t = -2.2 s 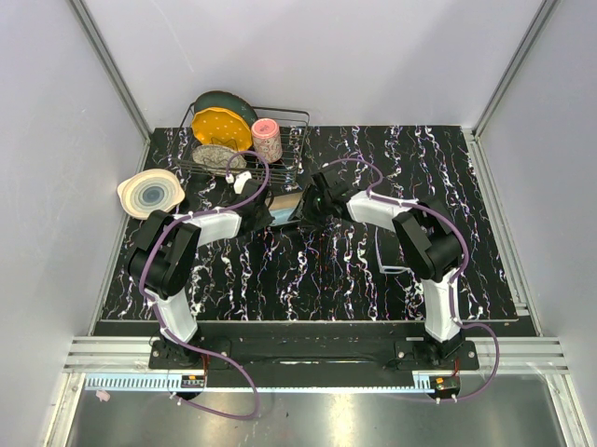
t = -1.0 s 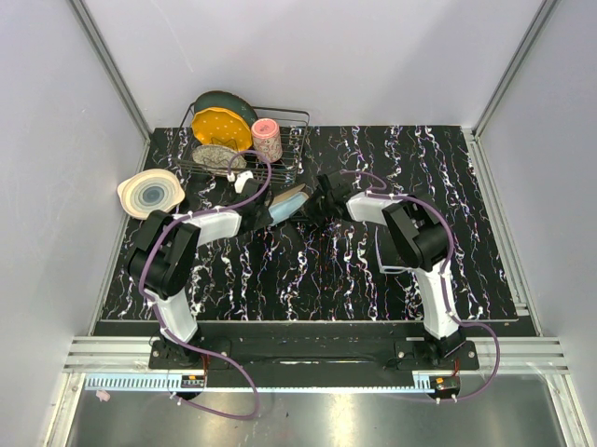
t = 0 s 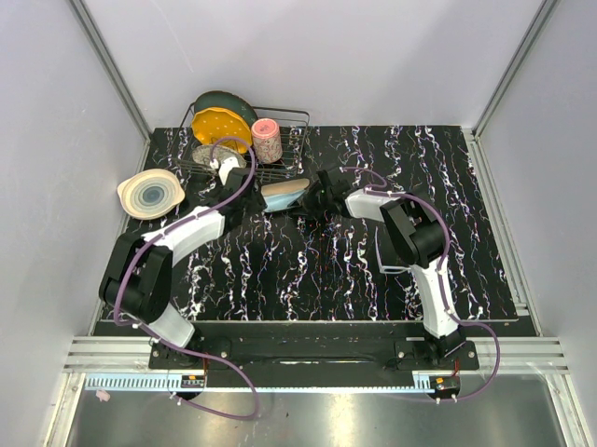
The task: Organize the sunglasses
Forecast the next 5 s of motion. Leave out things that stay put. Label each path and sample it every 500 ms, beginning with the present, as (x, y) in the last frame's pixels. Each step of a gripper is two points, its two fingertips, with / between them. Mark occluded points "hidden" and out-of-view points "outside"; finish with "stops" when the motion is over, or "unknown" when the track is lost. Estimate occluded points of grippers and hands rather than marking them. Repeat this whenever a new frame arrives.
white sunglasses: (405, 258) (405, 258) (405, 258) (405, 258) (404, 255) (396, 237) (372, 195) (348, 168) (334, 175) (326, 184) (326, 187)
robot's left gripper: (245, 207)/(260, 201) (237, 210)/(254, 203) (232, 217)/(259, 206) (239, 212)/(267, 202) (239, 211)/(266, 201) (246, 210)/(273, 203) (246, 186)/(272, 182) (269, 160)/(281, 168) (304, 182)/(297, 200) (326, 192)/(321, 202) (318, 179)/(319, 191)
robot's right gripper: (291, 206)/(295, 211) (298, 195)/(310, 209) (342, 188)/(360, 200) (417, 231)/(443, 245) (420, 247)/(438, 257) (417, 251)/(417, 251) (387, 196)/(387, 196) (369, 152)/(369, 152) (342, 154)/(342, 154) (325, 154)/(325, 154) (339, 142)/(339, 142)

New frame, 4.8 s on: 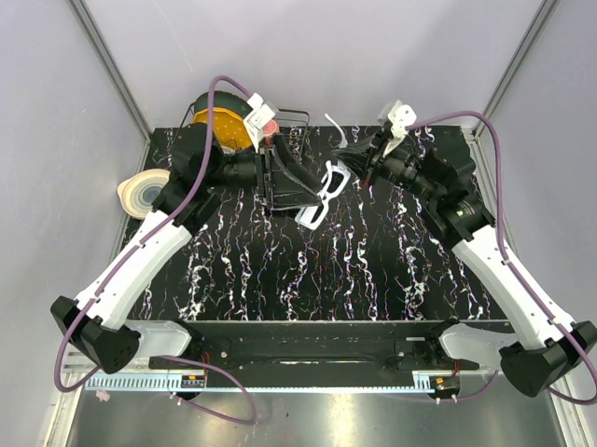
white sunglasses: (326, 187) (327, 187) (324, 189) (321, 193) (320, 194) (317, 189) (310, 193) (307, 196) (302, 185) (294, 172) (291, 169)
robot's left gripper: (322, 185)/(321, 197) (304, 168)/(308, 174) (313, 186)/(314, 186) (326, 196)/(328, 191) (330, 196)/(330, 194) (325, 187)/(326, 185) (317, 192)/(318, 191) (316, 191)/(317, 190) (313, 180)/(314, 178) (299, 160)/(299, 159) (298, 159)/(298, 158)
robot's right gripper: (333, 149)/(333, 149) (340, 142)/(340, 142) (333, 145)/(333, 145) (323, 151)/(323, 151) (319, 155)/(322, 150) (326, 167)/(341, 143) (327, 116)/(332, 110) (308, 176)/(310, 170) (320, 165)/(333, 155) (312, 182)/(319, 177) (301, 176)/(306, 171)

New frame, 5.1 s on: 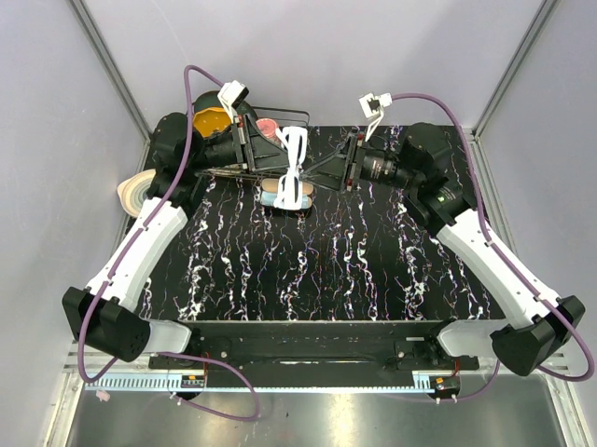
white sunglasses: (291, 169) (291, 169) (290, 169) (288, 168) (289, 168) (308, 170) (321, 175) (327, 175) stops
robot's left gripper: (298, 159)/(298, 158) (298, 158)/(298, 157) (298, 159)/(298, 158) (298, 159)/(298, 158) (288, 163)/(291, 160) (231, 183)/(239, 176) (229, 203)/(232, 199) (242, 178)/(251, 171) (252, 196)/(262, 190) (253, 203)/(259, 200) (255, 204)/(259, 202)
robot's right gripper: (300, 175)/(305, 170) (296, 171)/(298, 169) (291, 170)/(293, 168) (291, 169)/(291, 169) (292, 170)/(292, 170) (316, 170)/(316, 170) (325, 179)/(325, 179) (334, 177)/(334, 177) stops

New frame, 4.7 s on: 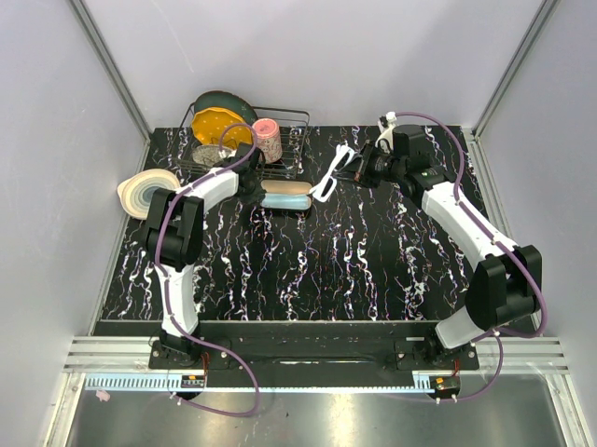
glasses case with blue and tan interior: (285, 196) (282, 193) (284, 195) (286, 197) (293, 209) (302, 223) (307, 232) stops
white sunglasses: (331, 174) (331, 174) (331, 181) (330, 187) (331, 209) (331, 235) (327, 248) (316, 242) (313, 244) stops
robot's left gripper: (255, 203)/(259, 201) (255, 207)/(260, 205) (260, 208)/(265, 206) (262, 210)/(264, 210) (269, 225)/(270, 225) (277, 241)/(279, 241) stops
robot's right gripper: (336, 176)/(336, 176) (336, 176)/(336, 176) (335, 186)/(335, 186) (334, 190)/(334, 190) (336, 209)/(336, 209) (328, 248)/(328, 248) (329, 252)/(329, 252) (317, 242)/(317, 242) (315, 244)/(315, 244) (311, 242)/(311, 242) (310, 241)/(310, 241)

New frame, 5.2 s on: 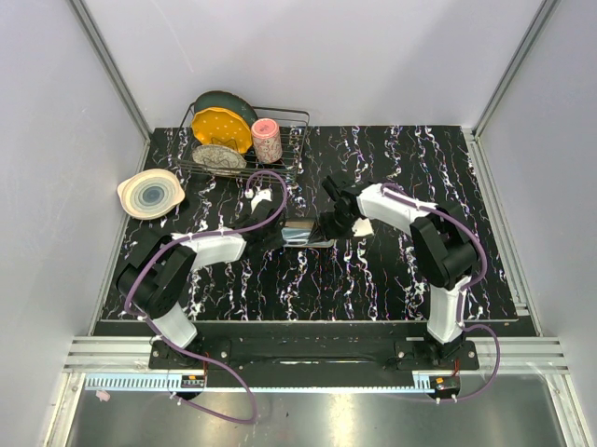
glasses case with blue and tan interior: (307, 233) (307, 233) (306, 232) (307, 234) (312, 237) (321, 242) (326, 246) stops
white sunglasses: (309, 242) (308, 241) (307, 236) (307, 237) (311, 240) (320, 244) (324, 247) stops
robot's left gripper: (280, 240)/(281, 240) (280, 240)/(281, 240) (280, 240)/(281, 240) (280, 240)/(281, 240) (283, 239)/(284, 239) (294, 236)/(295, 236) stops
robot's right gripper: (310, 242)/(310, 242) (311, 237)/(312, 241) (310, 227)/(314, 246) (314, 219)/(321, 238) (314, 212)/(328, 210) (310, 235)/(318, 226) (312, 243)/(319, 235) (320, 244)/(326, 237) (319, 246)/(322, 242) (320, 247)/(320, 246) (319, 247)/(319, 247)

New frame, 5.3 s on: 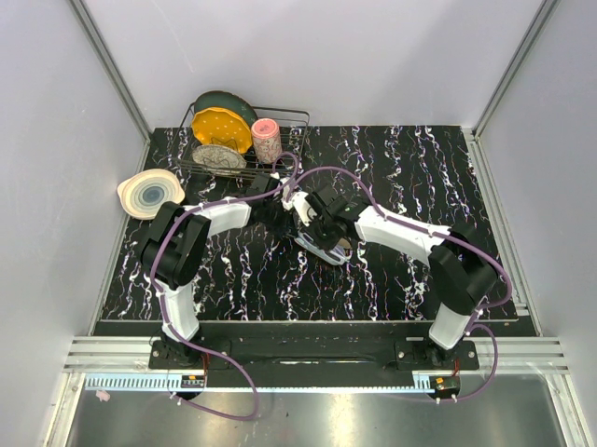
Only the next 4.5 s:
glasses case with blue and tan interior: (325, 245) (323, 245) (322, 243) (321, 242) (321, 243) (314, 239) (314, 242) stops
white sunglasses: (322, 249) (322, 249) (320, 248) (318, 245) (318, 246) (311, 242) stops
robot's left gripper: (296, 235)/(297, 235) (296, 235)/(296, 235) (296, 235)/(297, 235) (294, 234)/(295, 234) (294, 233)/(295, 233) (277, 227)/(287, 226) (265, 219)/(277, 217) (272, 246)/(282, 241) (296, 247)/(300, 245) (296, 245)/(298, 244)
robot's right gripper: (320, 246)/(320, 246) (321, 247)/(321, 247) (317, 244)/(317, 244) (315, 243)/(315, 243) (314, 245)/(314, 245) (309, 242)/(309, 242) (308, 245)/(308, 245) (304, 244)/(304, 244) stops

